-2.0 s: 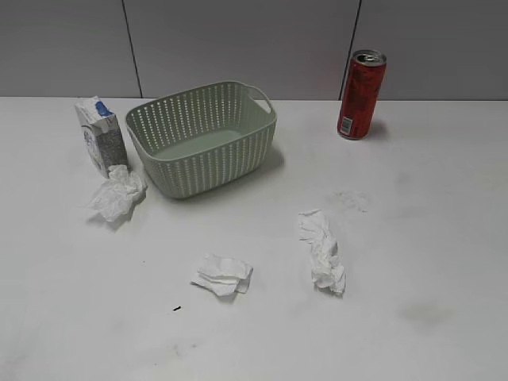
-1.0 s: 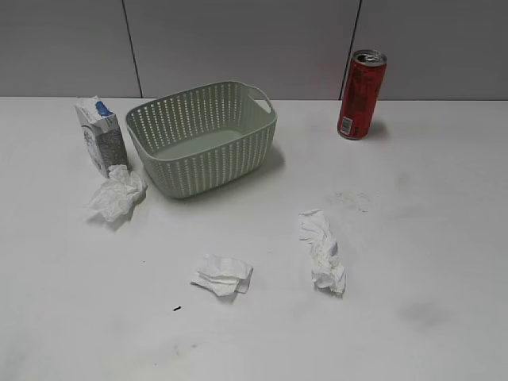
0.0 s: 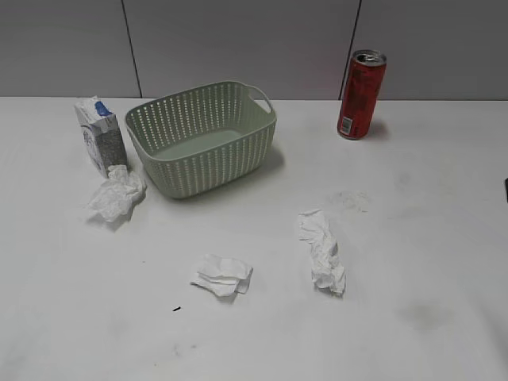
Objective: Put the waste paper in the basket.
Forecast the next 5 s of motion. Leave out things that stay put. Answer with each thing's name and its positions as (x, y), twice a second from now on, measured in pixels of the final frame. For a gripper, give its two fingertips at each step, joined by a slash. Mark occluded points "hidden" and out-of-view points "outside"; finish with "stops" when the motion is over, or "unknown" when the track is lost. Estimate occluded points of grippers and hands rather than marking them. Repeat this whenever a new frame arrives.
long twisted white tissue: (322, 252) (322, 252) (322, 252) (321, 244) (307, 205) (255, 81) (217, 83) (189, 152) stops
robot's left gripper: outside outside outside outside outside outside outside outside outside outside (52, 164)/(91, 181)
robot's right gripper: outside (370, 206)/(408, 193) (304, 256)/(338, 242) (312, 257)/(329, 249) (307, 194)/(307, 194) (251, 1)/(251, 1) (204, 89)/(219, 83) (193, 87)/(231, 71) (327, 121)/(363, 99) (464, 154)/outside outside

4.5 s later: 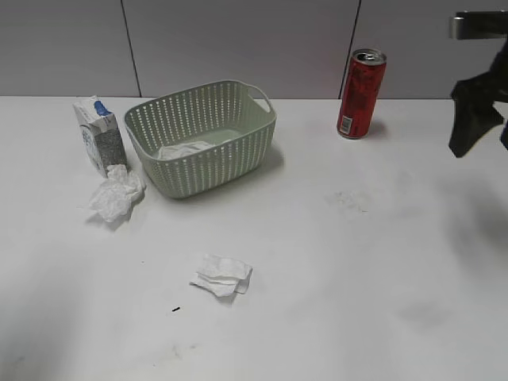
crumpled white tissue: (118, 194) (118, 194) (118, 194) (118, 195) (116, 202) (94, 188) (94, 77) (140, 18) (158, 43) (168, 90) (179, 136)
robot's left gripper: outside (48, 162)/(88, 179) (101, 181)/(133, 200) (117, 189)/(146, 208) (124, 203)/(135, 211) (92, 216)/(93, 217) (98, 45)/(99, 45) (151, 15)/(151, 15) (184, 91)/(201, 96) (166, 74)/(206, 87) (71, 31)/(118, 45)
robot's right gripper: (460, 153)/(505, 148) outside outside outside outside stops

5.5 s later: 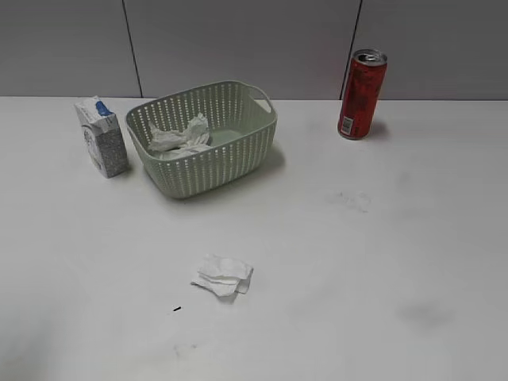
folded white tissue: (223, 275) (223, 275) (223, 275) (223, 275) (220, 278) (215, 256) (209, 186) (203, 116) (199, 71) (213, 142) (213, 142)
robot's right gripper: outside (504, 208)/outside (318, 194)/(362, 181) (191, 262)/(232, 239) (198, 288)/(232, 268) (212, 281)/(219, 276) (210, 266)/(210, 266) (204, 108)/(204, 108) (204, 61)/(214, 58) (190, 101)/(229, 86) (284, 59)/(325, 49)

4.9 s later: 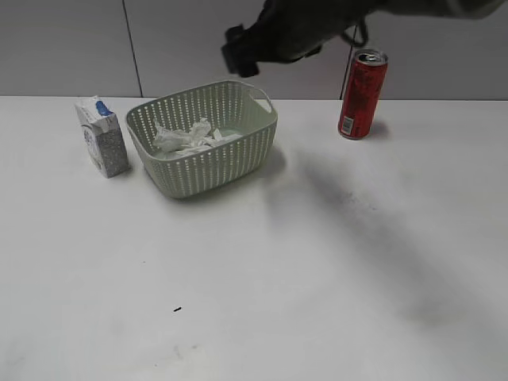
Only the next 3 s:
robot's right gripper: (240, 65)/(282, 53) (395, 71)/(437, 64) (486, 107)/outside outside outside outside outside

